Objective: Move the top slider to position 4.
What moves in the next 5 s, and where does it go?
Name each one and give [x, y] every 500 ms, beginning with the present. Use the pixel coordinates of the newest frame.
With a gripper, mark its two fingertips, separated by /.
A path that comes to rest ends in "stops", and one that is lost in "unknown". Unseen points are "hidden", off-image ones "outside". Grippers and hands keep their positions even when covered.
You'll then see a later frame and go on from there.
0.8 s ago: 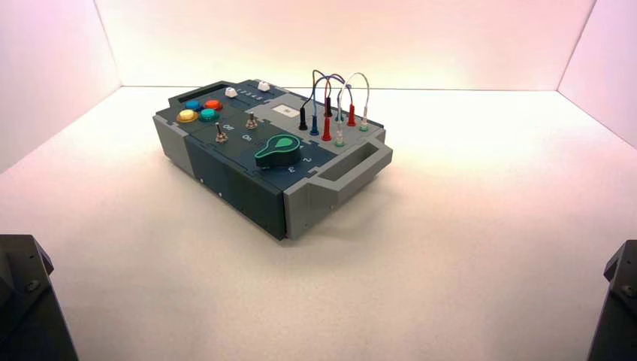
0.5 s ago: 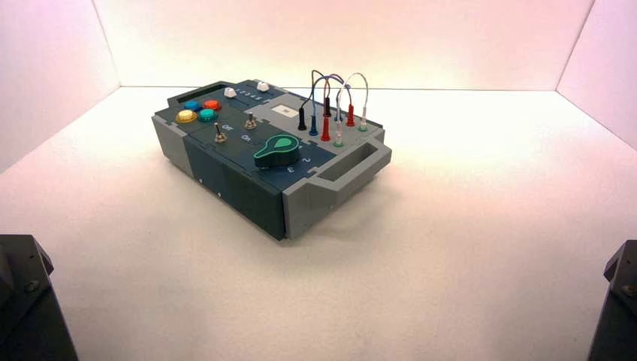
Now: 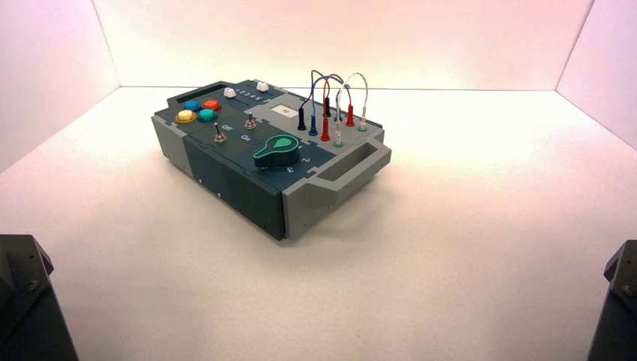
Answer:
robot's left gripper: outside outside outside outside outside [224, 19]/[224, 19] [242, 48]/[242, 48] [253, 68]/[253, 68] [257, 66]/[257, 66] [261, 68]/[261, 68] [264, 69]/[264, 69]

